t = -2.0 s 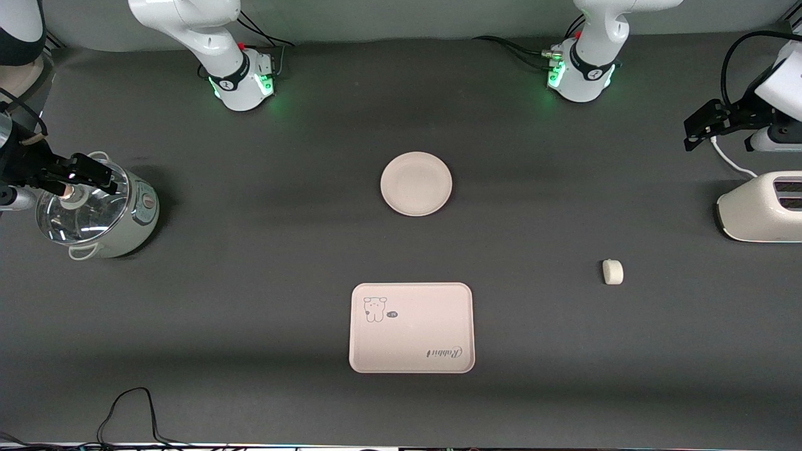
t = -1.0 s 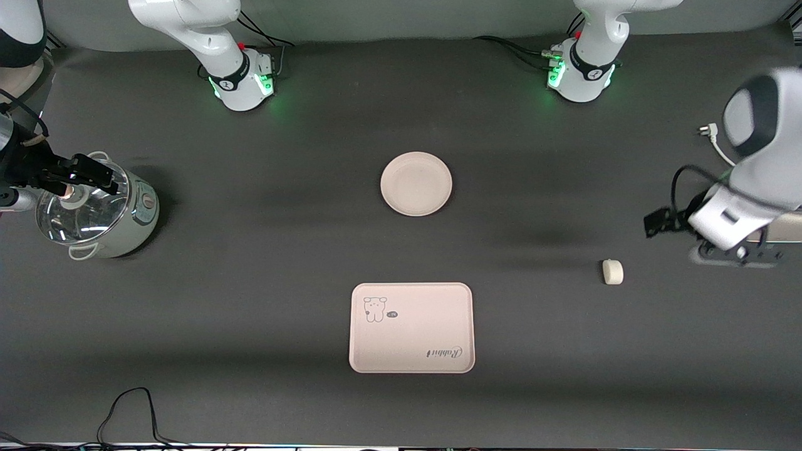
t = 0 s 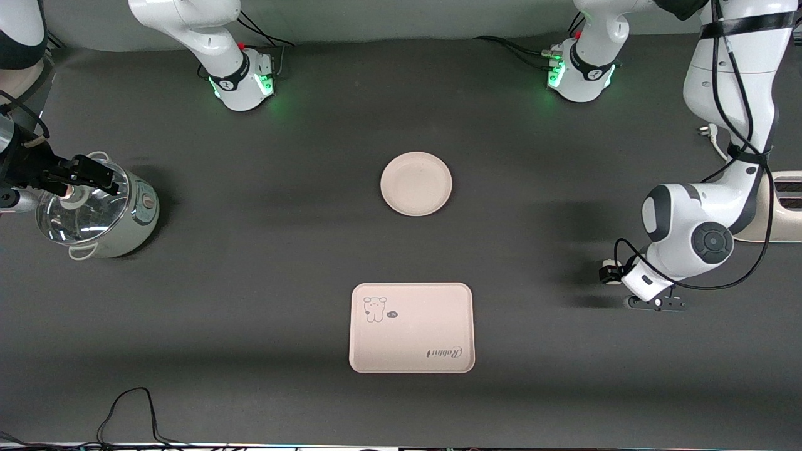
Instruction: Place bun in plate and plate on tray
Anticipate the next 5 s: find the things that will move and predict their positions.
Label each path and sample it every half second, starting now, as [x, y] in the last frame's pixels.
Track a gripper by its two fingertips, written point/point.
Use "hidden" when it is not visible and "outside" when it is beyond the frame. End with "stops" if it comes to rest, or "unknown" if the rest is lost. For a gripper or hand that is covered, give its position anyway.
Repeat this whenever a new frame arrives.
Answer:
small white bun: [613, 272] [607, 255] [601, 239] hidden hidden hidden hidden hidden [406, 179] stops
robot's left gripper: [606, 279]/[633, 280] [614, 278]/[622, 278] [610, 256]/[619, 256] [512, 215]/[521, 214] [425, 173]/[433, 172] [403, 183]/[410, 182] [403, 187]/[417, 184] [409, 198]/[442, 191] [492, 243]/[531, 234] [624, 240]/[670, 234] [681, 204]/[733, 201]
robot's right gripper: [68, 192]/[115, 191] [68, 192]/[115, 191] [68, 192]/[115, 191] [68, 192]/[115, 191] [67, 192]/[114, 191] [68, 192]/[114, 191] [67, 192]/[114, 192] [68, 193]/[114, 192] [101, 188]/[145, 185] [209, 154]/[253, 151] [312, 109]/[353, 103]

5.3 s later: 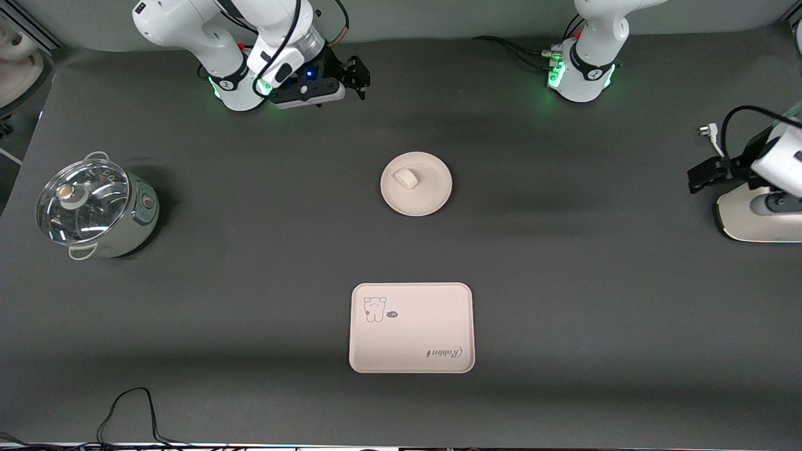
small white bun: [406, 179] [406, 179] [406, 179] [406, 179] [406, 179] [406, 179] [404, 178] [401, 175] [402, 171] [406, 175] [407, 215]
round cream plate: [416, 183] [416, 183] [416, 183] [416, 183] [416, 183] [416, 183] [414, 181] [412, 179] [414, 176] [419, 180] [421, 221]
robot's left gripper: [695, 187]/[750, 184] [711, 181]/[767, 177] [711, 181]/[766, 177] [708, 181]/[763, 178] [700, 187]/[754, 184] [709, 195]/[761, 191] [697, 198]/[749, 196] [707, 192]/[762, 190] [691, 192]/[745, 192] stops
robot's right gripper: [322, 103]/[362, 96] [332, 125]/[369, 120] [349, 154]/[382, 150] [360, 172]/[390, 167] [362, 181]/[391, 177] [369, 182]/[386, 180] [376, 182]/[381, 181] [379, 183]/[380, 182] [379, 182]/[380, 182] [380, 170]/[382, 170] [378, 219]/[379, 219]

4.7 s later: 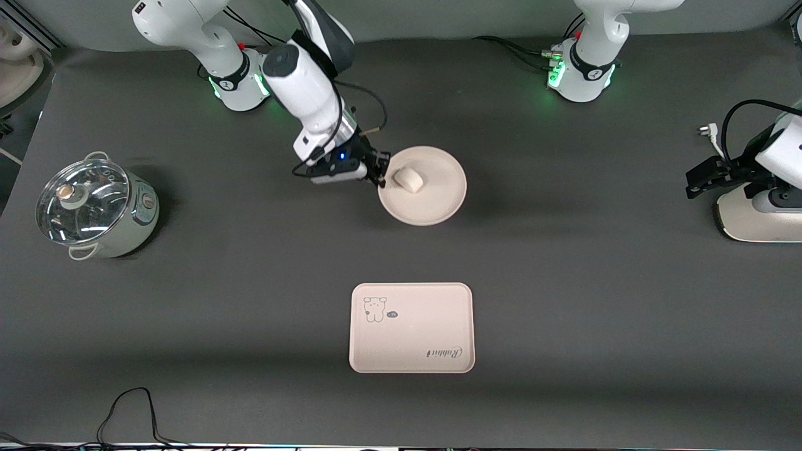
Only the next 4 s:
small white bun: [409, 179] [405, 249] [405, 279] [406, 305] [407, 321] stops
round cream plate: [422, 185] [420, 256] [419, 286] [418, 313] [419, 330] stops
robot's right gripper: [381, 187]/[382, 187] [377, 254]/[378, 254] [381, 300]/[383, 300] [380, 315]/[381, 316] [378, 321]/[384, 322] [359, 309]/[388, 315] [277, 267]/[315, 276] [144, 207]/[187, 209] [72, 195]/[119, 193]

